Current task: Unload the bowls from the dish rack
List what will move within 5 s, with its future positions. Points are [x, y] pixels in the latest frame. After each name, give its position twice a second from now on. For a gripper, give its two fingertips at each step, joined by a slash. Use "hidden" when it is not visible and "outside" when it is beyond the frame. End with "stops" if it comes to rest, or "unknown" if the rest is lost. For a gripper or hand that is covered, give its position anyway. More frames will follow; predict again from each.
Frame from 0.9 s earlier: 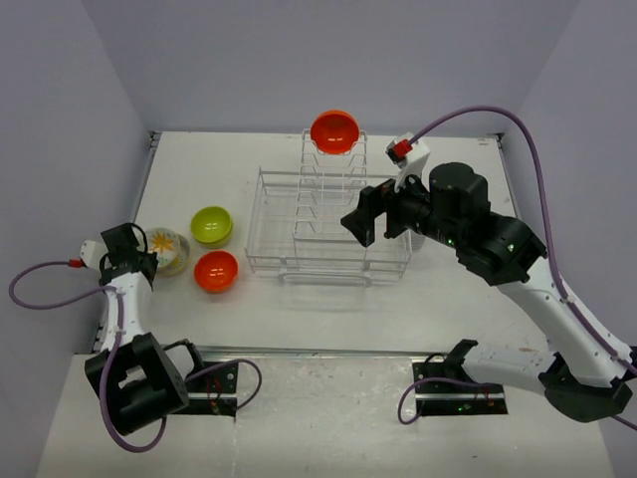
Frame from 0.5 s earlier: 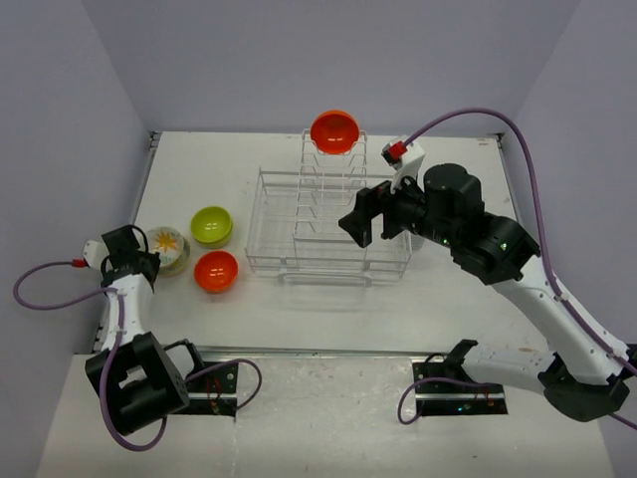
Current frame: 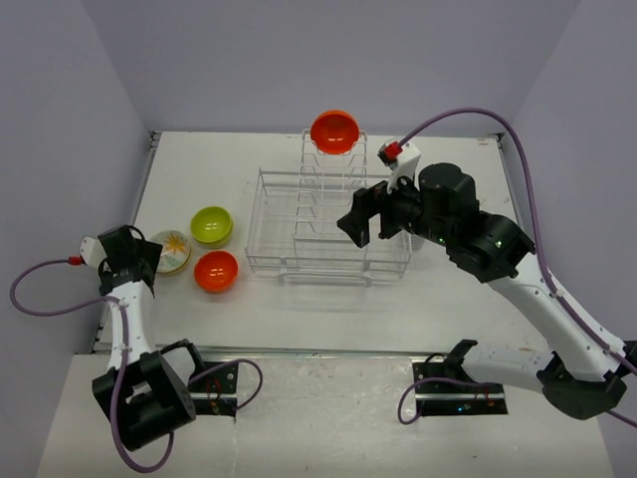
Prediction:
orange bowl: [334, 131] [334, 131] hidden [333, 127] [340, 115] [344, 113] [343, 140] [345, 162] [307, 191] [229, 230] [213, 254]
robot's left gripper: [145, 273]/[153, 250] [134, 221]/[160, 196] [170, 220]/[204, 208] [173, 221]/[208, 209] [172, 218]/[207, 206] [195, 183]/[229, 175] [301, 143]/[336, 152] [319, 154]/[329, 158] [279, 161]/[280, 161] [178, 236]/[179, 235] [198, 265]/[198, 265]
robot's right gripper: [339, 221]/[371, 202] [346, 161]/[385, 136] [334, 131]/[353, 101] [342, 110]/[343, 109] [346, 103]/[347, 101] [363, 77]/[365, 75] [362, 158]/[364, 157] [359, 171]/[361, 171] [348, 179]/[378, 171] [360, 199]/[397, 188] [373, 207]/[412, 197]

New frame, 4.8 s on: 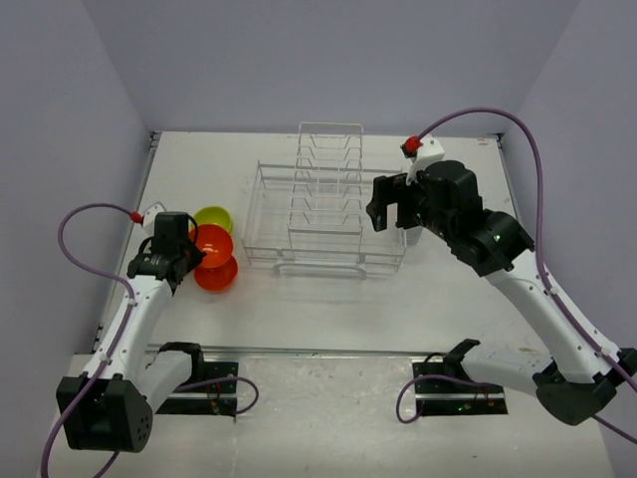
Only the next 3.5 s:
orange bowl: [211, 246] [215, 263] stops
robot's left gripper: [193, 257]/[193, 257] [194, 269]/[203, 261] [173, 252]/[204, 230] [141, 221]/[181, 204] [101, 252]/[145, 230] [114, 261]/[155, 240] [114, 256]/[155, 235] [116, 255]/[157, 235]
robot's right gripper: [368, 207]/[406, 197] [376, 205]/[416, 196] [375, 205]/[415, 196] [424, 216]/[465, 214] [478, 251]/[520, 256] [459, 248]/[502, 255] [462, 244]/[505, 252] [462, 243]/[506, 251]

